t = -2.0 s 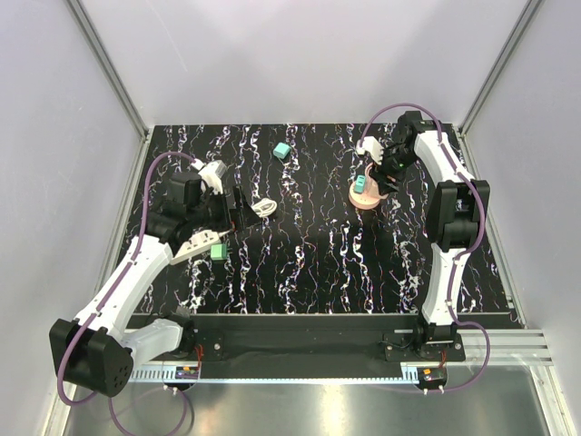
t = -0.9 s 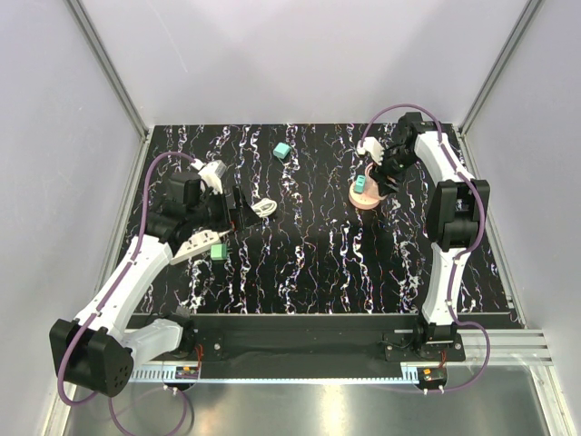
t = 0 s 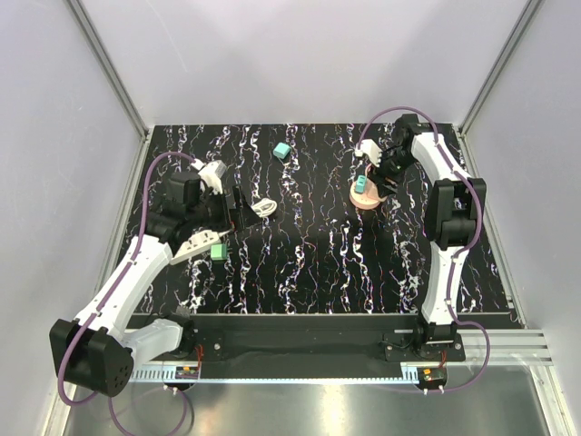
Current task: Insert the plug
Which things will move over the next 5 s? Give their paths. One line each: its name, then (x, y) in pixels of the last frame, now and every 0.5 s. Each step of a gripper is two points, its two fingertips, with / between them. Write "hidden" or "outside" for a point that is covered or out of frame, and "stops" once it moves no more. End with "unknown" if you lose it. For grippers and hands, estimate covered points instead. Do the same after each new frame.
robot's left gripper: (234, 220)/(259, 219) (235, 220)/(259, 219) (235, 220)/(259, 219) (235, 220)/(260, 219) (235, 220)/(260, 219) (235, 222)/(260, 220) (235, 220)/(260, 217) (239, 163)/(266, 158) (259, 154)/(280, 147) (264, 154)/(283, 144) (273, 149)/(286, 136)
robot's right gripper: (380, 197)/(383, 182) (378, 197)/(382, 183) (377, 197)/(381, 184) (377, 196)/(381, 183) (375, 204)/(381, 183) (383, 200)/(395, 176) (375, 190)/(405, 176) (359, 186)/(382, 193) (355, 195)/(376, 198) stops

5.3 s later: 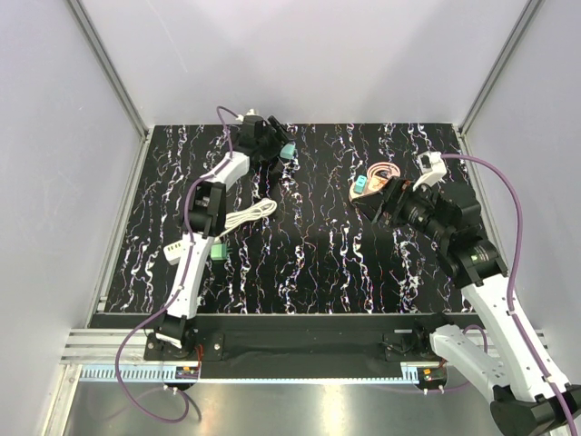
teal plug adapter: (288, 151) (302, 153) (302, 152) (305, 152) (312, 154) (319, 158) (319, 159) (318, 158) (312, 162) (302, 168) hidden
robot's left gripper: (281, 150)/(294, 138) (296, 158)/(309, 149) (286, 158)/(298, 149) (292, 143)/(301, 135) (305, 149)/(312, 140) (309, 156)/(319, 149) (307, 161)/(318, 155) (309, 161)/(315, 158) (291, 187)/(294, 186) (290, 164)/(309, 158) (292, 173)/(311, 167)

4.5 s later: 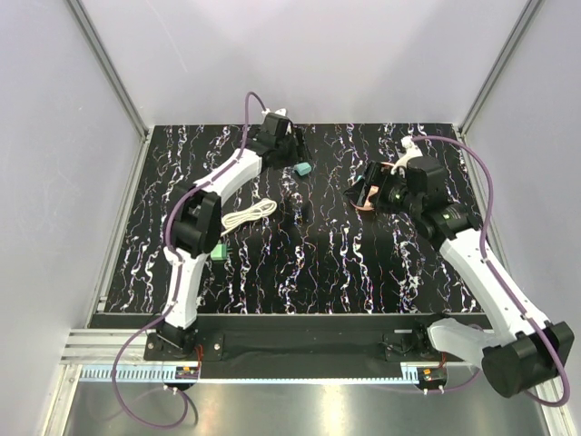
teal plug adapter: (302, 168) hidden hidden hidden hidden (293, 165) (294, 165) (297, 174) (301, 207) (298, 239) hidden
robot's left gripper: (290, 164)/(309, 158) (293, 173)/(311, 167) (293, 172)/(309, 166) (287, 170)/(299, 165) (276, 181)/(287, 177) (275, 156)/(293, 148) (284, 163)/(298, 156) (290, 167)/(300, 162) (297, 205)/(309, 205) (285, 229)/(308, 232) (286, 240)/(308, 245)
robot's right gripper: (346, 193)/(369, 198) (348, 191)/(371, 195) (353, 193)/(376, 194) (355, 195)/(379, 195) (355, 197)/(379, 197) (355, 197)/(378, 197) (353, 198)/(376, 198) (354, 198)/(377, 197) (357, 206)/(380, 206) (357, 223)/(380, 224) (356, 224)/(379, 225)

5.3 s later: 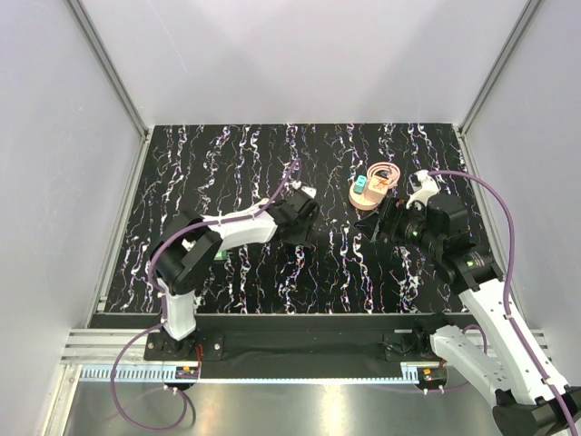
teal plug adapter: hidden hidden (315, 240) (313, 240) (306, 238) (306, 220) (306, 215) (306, 217) (292, 213) (237, 184) (191, 210)
robot's left gripper: (292, 237)/(307, 240) (298, 235)/(309, 241) (302, 239)/(313, 247) (307, 239)/(317, 248) (302, 234)/(320, 251) (297, 233)/(308, 237) (300, 225)/(306, 224) (304, 222)/(307, 221) (290, 216)/(294, 214) (234, 191)/(240, 185) (190, 213)/(190, 203)
robot's right gripper: (356, 224)/(379, 225) (342, 226)/(360, 231) (321, 227)/(333, 234) (313, 237)/(320, 240) (313, 236)/(314, 236) (311, 217)/(312, 218) (311, 213)/(312, 213) (311, 215)/(312, 216) (310, 214)/(316, 221) (313, 211)/(323, 220) (313, 217)/(325, 225)

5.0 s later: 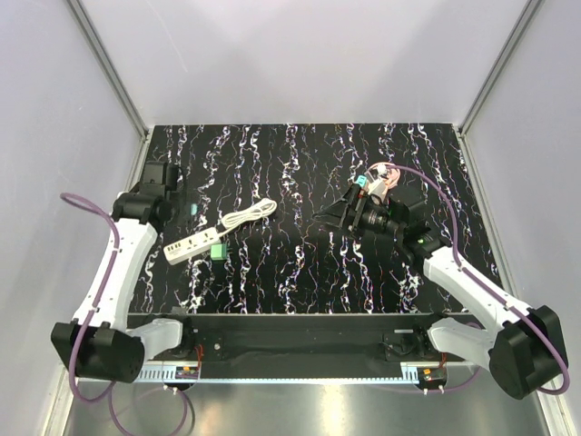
teal plug adapter: (191, 209) (189, 228) (188, 235) stops
robot's left gripper: (190, 213)/(190, 204) (189, 231)/(187, 223) (188, 239)/(185, 232) (192, 245)/(189, 238) (192, 246)/(189, 238) (190, 242)/(188, 235) (192, 244)/(190, 237) (193, 246)/(191, 239) (193, 249)/(191, 242) (193, 249)/(192, 242) (193, 255)/(194, 233)
robot's right gripper: (313, 217)/(325, 225) (314, 220)/(328, 227) (316, 221)/(332, 225) (318, 222)/(334, 226) (319, 224)/(336, 227) (320, 222)/(337, 226) stops

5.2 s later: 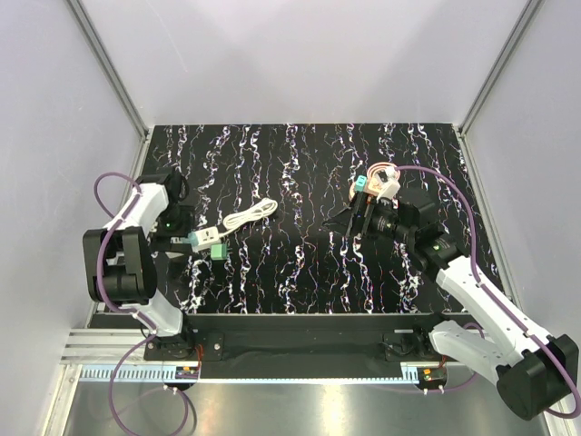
green plug adapter: (219, 252) (219, 252) (219, 252) (219, 252) (219, 252) (221, 254) (228, 253) (242, 236) (251, 233) stops
robot's left gripper: (190, 254)/(192, 229) (163, 230)/(178, 205) (172, 201)/(191, 180) (176, 216)/(182, 191) (178, 213)/(183, 190) (179, 213)/(185, 192) (193, 214)/(202, 199) (226, 221)/(237, 214) (238, 234)/(249, 228) (249, 236)/(253, 233) (249, 231)/(252, 226)
robot's right gripper: (324, 223)/(342, 226) (316, 228)/(339, 229) (242, 244)/(260, 226) (226, 263)/(235, 240) (224, 266)/(229, 243) (221, 265)/(223, 245) (235, 262)/(236, 250) (245, 246)/(248, 233) (250, 240)/(254, 227) (251, 242)/(255, 229) (254, 244)/(266, 218)

